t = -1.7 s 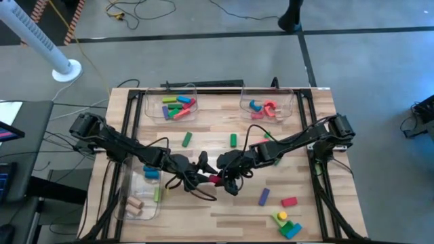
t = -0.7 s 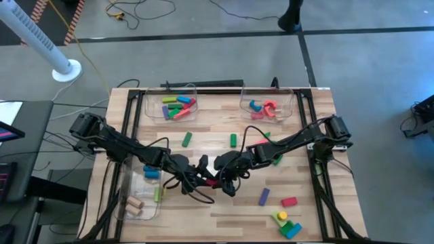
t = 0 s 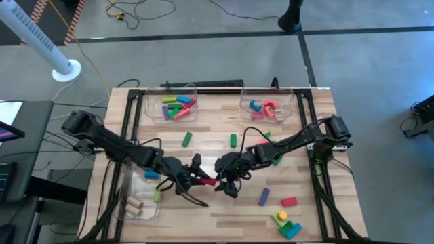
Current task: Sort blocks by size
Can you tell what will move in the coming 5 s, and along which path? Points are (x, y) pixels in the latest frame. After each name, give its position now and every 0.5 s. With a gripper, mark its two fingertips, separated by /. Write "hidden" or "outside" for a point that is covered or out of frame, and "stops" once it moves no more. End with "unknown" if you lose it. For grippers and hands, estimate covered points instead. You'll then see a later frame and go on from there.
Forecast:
red cylinder block: (207, 181) (177, 178) (161, 177) (149, 177) (147, 178) (147, 179) (147, 180) (148, 184) (149, 188) stops
robot's left gripper: (210, 180)/(206, 184) (179, 177)/(176, 183) (160, 167)/(157, 174) (148, 173)/(146, 179) (146, 173)/(145, 179) (146, 173)/(145, 180) (148, 171)/(146, 181) (150, 171)/(147, 181) (156, 172)/(152, 182) (163, 174)/(158, 185) (168, 174)/(163, 185)
robot's right gripper: (215, 191)/(215, 181) (221, 189)/(220, 178) (228, 192)/(227, 181) (237, 197)/(237, 186) (247, 196)/(247, 186) (256, 191)/(257, 181) (258, 169)/(260, 158) (267, 169)/(270, 158) (272, 177)/(275, 167) (269, 200)/(271, 189) (274, 225)/(276, 214)

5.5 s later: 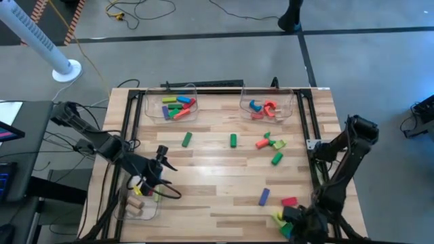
dark green arch block: (287, 228) hidden hidden hidden hidden hidden (262, 220) (245, 206) (228, 192) (219, 178) (213, 170)
lime green arch block: (279, 219) (279, 219) hidden hidden hidden hidden (248, 207) (236, 200) stops
yellow cylinder block: (282, 216) (282, 216) hidden hidden hidden hidden (269, 201) hidden hidden (269, 201) (269, 201)
robot's left gripper: (177, 171)/(172, 182) (190, 171)/(185, 182) (194, 167)/(190, 178) (194, 166)/(190, 177) (194, 168)/(190, 178) (194, 168)/(189, 178) (195, 168)/(190, 178) (196, 172)/(191, 183) (210, 176)/(205, 185) (212, 168)/(210, 174) (213, 160)/(212, 165)
robot's right gripper: (289, 243)/(291, 236) outside outside/(283, 242) (283, 238)/(289, 231) (281, 235)/(286, 228) (280, 234)/(284, 228) (265, 227)/(266, 224) (245, 209)/(245, 206) (229, 201)/(229, 199) (221, 186)/(221, 183) (214, 177)/(214, 174)

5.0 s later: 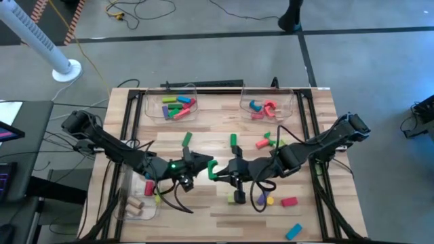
dark green arch block: (213, 169) (210, 167) (208, 163) (207, 160) (207, 160) (208, 163) (213, 153) (219, 143) (227, 120) (245, 108) (250, 102)
robot's left gripper: (213, 160)/(213, 164) (213, 157)/(214, 161) (212, 156)/(213, 160) (211, 155)/(213, 158) (211, 155)/(213, 158) (211, 158)/(212, 161) (211, 158)/(212, 161) (220, 141)/(221, 147) (229, 116)/(229, 123) (246, 106)/(246, 113) (256, 94)/(257, 100)
robot's right gripper: (214, 177)/(214, 174) (212, 174)/(212, 171) (210, 170)/(210, 166) (209, 169)/(209, 166) (210, 171)/(210, 166) (212, 175)/(212, 168) (218, 176)/(220, 163) (239, 186)/(243, 175) (253, 175)/(258, 168) (251, 175)/(256, 168) (254, 180)/(259, 173)

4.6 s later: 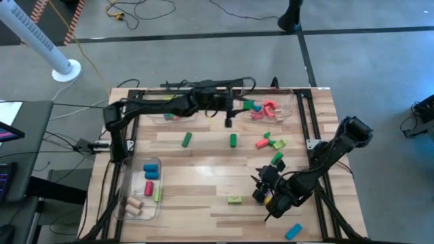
dark green arch block: (248, 105) (250, 101) (252, 97) (253, 97) (249, 112) stops
robot's left gripper: (250, 103)/(250, 110) (256, 95)/(256, 101) (254, 95)/(255, 100) (254, 94)/(255, 100) (253, 94)/(254, 100) (255, 97)/(256, 103) (243, 115)/(241, 121) (221, 129)/(218, 136) (210, 119)/(207, 127) (197, 115)/(195, 123) (185, 120)/(184, 128)

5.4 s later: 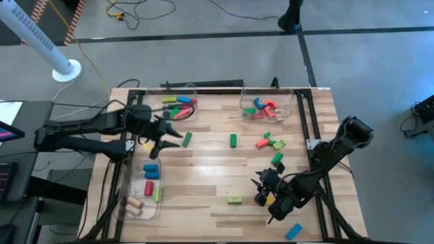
robot's left gripper: (182, 138)/(181, 146) (185, 159)/(182, 167) (185, 165)/(181, 173) (193, 169)/(189, 176) (198, 155)/(195, 163) (196, 160)/(193, 168) stops
robot's right gripper: (251, 179)/(256, 172) (245, 178)/(249, 170) (243, 166)/(248, 158) (245, 154)/(250, 147) (241, 146)/(246, 140) (242, 149)/(247, 143) (230, 144)/(235, 138) (222, 144)/(229, 137) (227, 141)/(235, 135) (229, 140)/(237, 136) (234, 147)/(242, 142)

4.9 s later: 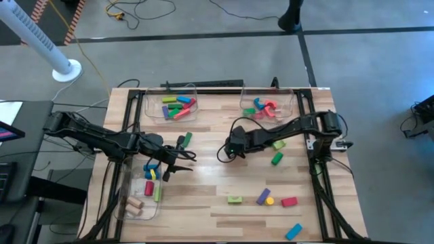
purple rectangular block: (263, 197) (263, 197) (263, 197) hidden hidden hidden hidden hidden hidden (209, 183) (205, 180)
robot's left gripper: (196, 162)/(193, 170) (196, 162)/(193, 170) (196, 162)/(193, 170) (197, 162)/(194, 170) (197, 162)/(194, 170) (196, 162)/(194, 170) (196, 162)/(194, 170) (197, 161)/(195, 169) (196, 167)/(192, 174) (191, 176)/(186, 183) (193, 175)/(190, 181)
robot's right gripper: (234, 145)/(242, 140) (237, 151)/(245, 145) (245, 175)/(249, 166) (251, 200)/(251, 189) (259, 205)/(258, 194) (265, 201)/(261, 191) (262, 199)/(260, 193) (247, 195)/(246, 188) (227, 187)/(225, 181) (208, 185)/(206, 179) (203, 182)/(202, 175)

